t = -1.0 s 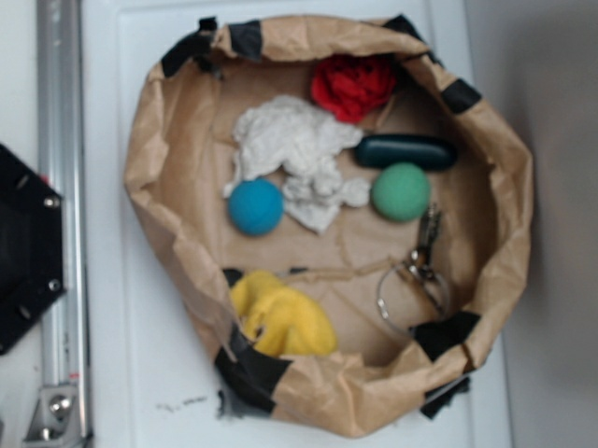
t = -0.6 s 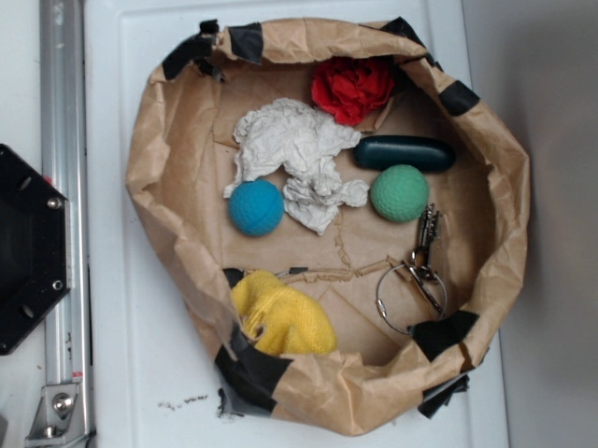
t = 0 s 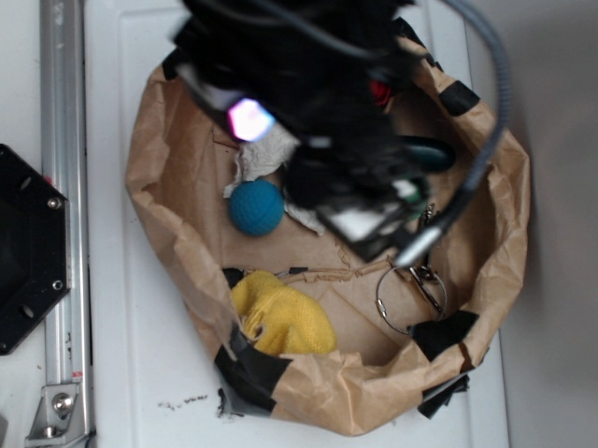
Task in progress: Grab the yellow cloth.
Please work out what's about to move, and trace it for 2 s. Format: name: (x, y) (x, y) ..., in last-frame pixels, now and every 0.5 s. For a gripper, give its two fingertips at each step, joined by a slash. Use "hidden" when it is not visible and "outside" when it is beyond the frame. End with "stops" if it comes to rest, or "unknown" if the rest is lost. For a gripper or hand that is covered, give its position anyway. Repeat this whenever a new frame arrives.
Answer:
yellow cloth: (282, 317) (282, 317) (282, 317) (274, 325) (402, 285)
black robot gripper: (249, 125)/(322, 207) (293, 236)/(344, 291) (235, 308)/(269, 353) (263, 312)/(280, 329) (383, 261)/(396, 274)

